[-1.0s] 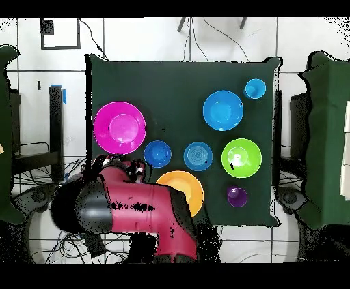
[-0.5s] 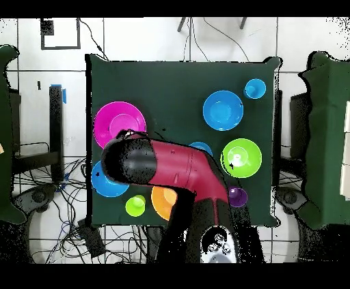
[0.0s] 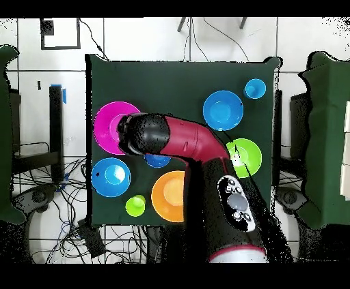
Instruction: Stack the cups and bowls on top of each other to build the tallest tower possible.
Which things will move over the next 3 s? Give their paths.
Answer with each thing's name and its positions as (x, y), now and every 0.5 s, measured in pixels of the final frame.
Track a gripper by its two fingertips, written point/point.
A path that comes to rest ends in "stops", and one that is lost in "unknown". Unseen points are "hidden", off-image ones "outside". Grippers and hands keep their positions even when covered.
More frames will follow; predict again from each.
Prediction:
gripper: (136, 129)/(147, 134) (124, 119)/(135, 123) (111, 116)/(123, 119) (107, 115)/(119, 118) (105, 110)/(116, 113) (99, 99)/(110, 103) (90, 90)/(96, 100)

